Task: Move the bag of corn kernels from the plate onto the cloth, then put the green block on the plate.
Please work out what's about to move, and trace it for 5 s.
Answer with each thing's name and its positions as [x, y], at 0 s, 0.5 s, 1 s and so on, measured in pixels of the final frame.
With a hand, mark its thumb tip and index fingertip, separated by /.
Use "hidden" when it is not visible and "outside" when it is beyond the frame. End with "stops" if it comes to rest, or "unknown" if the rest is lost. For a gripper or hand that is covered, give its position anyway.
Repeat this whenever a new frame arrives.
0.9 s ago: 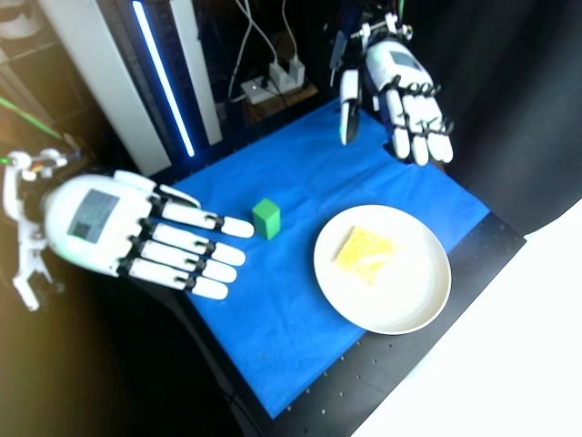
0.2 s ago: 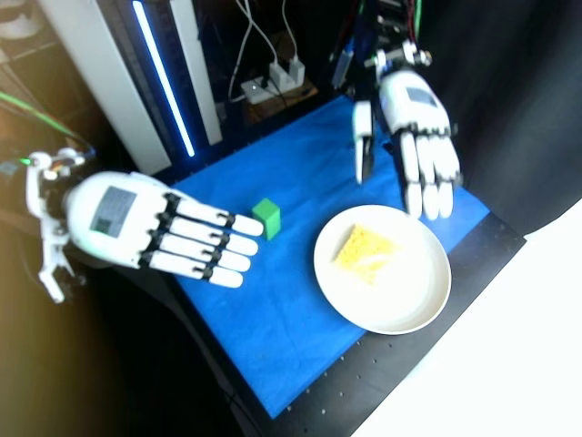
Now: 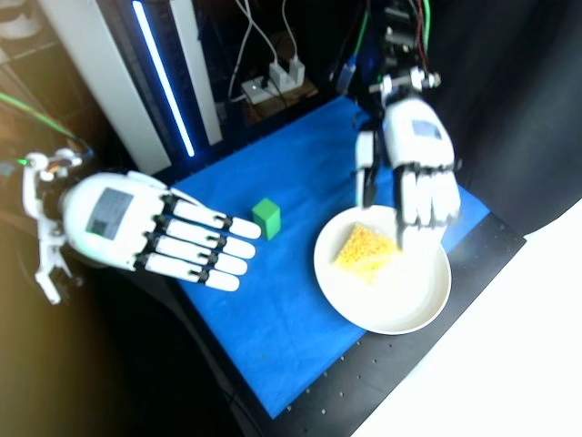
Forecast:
bag of yellow corn kernels: [366, 254] [364, 256] [373, 254] [375, 243] [374, 224] [371, 191] [337, 153] [322, 160] stops
white round plate: [382, 269] [382, 269] [382, 269] [381, 267] [378, 261] [374, 249] stops
green block: [266, 218] [266, 218] [266, 218] [266, 218] [266, 218] [266, 218] [266, 218] [266, 218] [266, 218] [266, 218] [259, 208]
left white robot hand: [204, 209]/[259, 232] [200, 209]/[259, 233] [200, 209]/[258, 232] [198, 210]/[257, 234] [198, 211]/[256, 236] [202, 212]/[255, 237] [201, 211]/[255, 235] [205, 204]/[255, 232] [206, 175]/[260, 208] [245, 195]/[304, 221] [246, 208]/[284, 220]
right white robot hand: [364, 207]/[408, 249] [341, 232]/[386, 286] [357, 241]/[387, 290] [362, 235]/[388, 277] [364, 218]/[386, 253] [362, 183]/[379, 215] [328, 145]/[348, 176] [292, 127]/[331, 167] [315, 127]/[368, 154] [333, 128]/[391, 149] [334, 127]/[391, 147]

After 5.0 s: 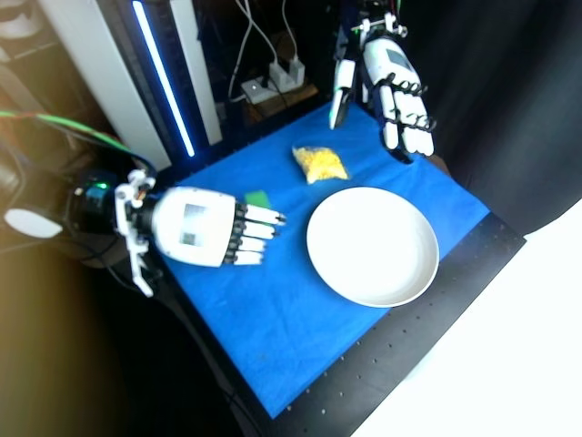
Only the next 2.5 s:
white round plate: [373, 247] [373, 247] [373, 247] [369, 246] [365, 246] [361, 246]
green block: [259, 208] hidden hidden hidden hidden [335, 212]
left white robot hand: [246, 208]/[284, 220] [289, 202]/[330, 213] [333, 196]/[376, 206] [332, 179]/[383, 185] [330, 162]/[391, 164] [329, 146]/[399, 143]

